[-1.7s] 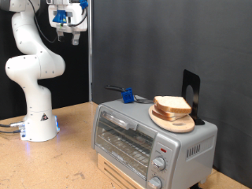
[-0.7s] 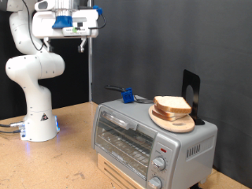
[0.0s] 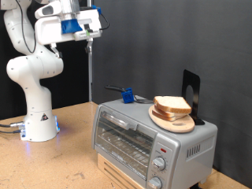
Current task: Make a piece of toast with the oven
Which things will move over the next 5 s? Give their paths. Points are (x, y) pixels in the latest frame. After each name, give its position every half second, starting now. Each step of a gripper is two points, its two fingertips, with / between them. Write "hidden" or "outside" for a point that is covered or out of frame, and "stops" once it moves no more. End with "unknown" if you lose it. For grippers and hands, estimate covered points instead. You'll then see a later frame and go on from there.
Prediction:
glass toaster oven door with grey handle: (123, 142) (123, 142) (123, 142) (123, 142) (123, 142) (123, 142) (122, 142) (120, 143) (119, 145) (113, 150) (103, 162)
gripper: (62, 58)/(86, 53) (66, 59)/(88, 52) (72, 71)/(95, 62) (74, 81)/(98, 71) (85, 76)/(106, 61) (89, 95)/(110, 83) (91, 110)/(111, 99) (90, 122)/(109, 112) (86, 123)/(106, 114) (67, 130)/(90, 122) (46, 146)/(72, 140)

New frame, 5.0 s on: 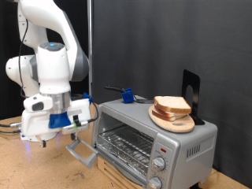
glass toaster oven door with grey handle: (103, 162) (100, 168) (96, 174) (94, 178) stops
gripper: (46, 146)/(72, 140) (35, 167)/(63, 164) (38, 182)/(65, 178) (49, 164)/(74, 152) (64, 151)/(85, 135) (78, 123)/(96, 104) (93, 113)/(108, 92) (116, 85)/(123, 63) (121, 76)/(127, 61) (123, 70)/(124, 58) (119, 52)/(116, 47)

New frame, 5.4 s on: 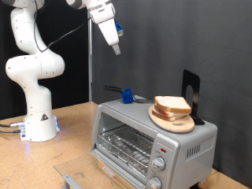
gripper: (118, 53)/(116, 48) (119, 70)/(118, 64) (121, 87)/(120, 80) (126, 96)/(125, 89) (130, 95)/(128, 88) (130, 95)/(128, 88) (129, 96)/(128, 87) (125, 90)/(126, 81) (126, 88)/(126, 80) (128, 89)/(129, 84) (126, 91)/(128, 86)

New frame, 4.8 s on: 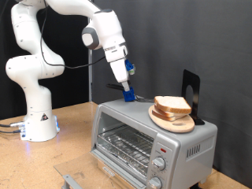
spatula with blue grip block: (131, 94) (131, 94) (131, 94) (131, 94) (131, 92) (130, 83) (129, 78) (114, 79) (105, 82) (101, 84) (102, 87)
gripper: (128, 90)/(128, 85) (126, 95)/(127, 89) (128, 98)/(129, 92) (129, 98)/(130, 92) (129, 97)/(130, 94) (129, 88)/(129, 84) (126, 83)/(127, 79) (109, 83)/(112, 79) (99, 87)/(102, 82) (86, 87)/(92, 82) (83, 95)/(89, 89)

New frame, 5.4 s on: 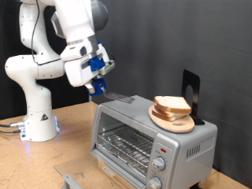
spatula with blue grip block: (103, 89) (110, 89) (117, 90) (123, 91) (124, 90) (124, 87) (124, 87) (128, 89) (133, 92) (141, 95) (148, 97)
slice of white bread: (172, 104) (172, 104) (172, 104) (172, 104) (172, 104) (172, 104) (172, 104) (173, 104) (173, 105) (176, 105) (178, 106)
gripper: (94, 92)/(100, 87) (105, 88)/(111, 84) (111, 91)/(117, 87) (115, 92)/(120, 88) (116, 93)/(122, 88) (116, 89)/(121, 85) (116, 89)/(121, 85) (120, 91)/(125, 87) (123, 94)/(129, 89) (133, 97)/(138, 92) (141, 98)/(145, 94)

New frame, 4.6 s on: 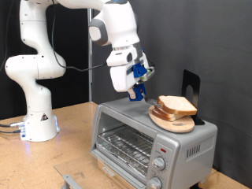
spatula with blue grip block: (143, 95) (150, 97) (152, 93) (140, 89) (127, 89) (106, 89) (93, 89) (71, 103) (58, 122) (67, 127) (77, 133)
slice of white bread: (177, 106) (178, 106) (178, 99) (166, 93) (153, 92) (131, 92) (117, 91) (96, 106) (82, 129) (92, 134) (102, 140)
gripper: (135, 97)/(139, 93) (142, 99)/(146, 94) (144, 97)/(148, 92) (132, 91)/(136, 86) (121, 93)/(125, 88) (96, 93)/(101, 88) (84, 92)/(89, 86) (62, 105)/(69, 99) (46, 129)/(55, 123) (47, 136)/(55, 129) (63, 140)/(69, 134)

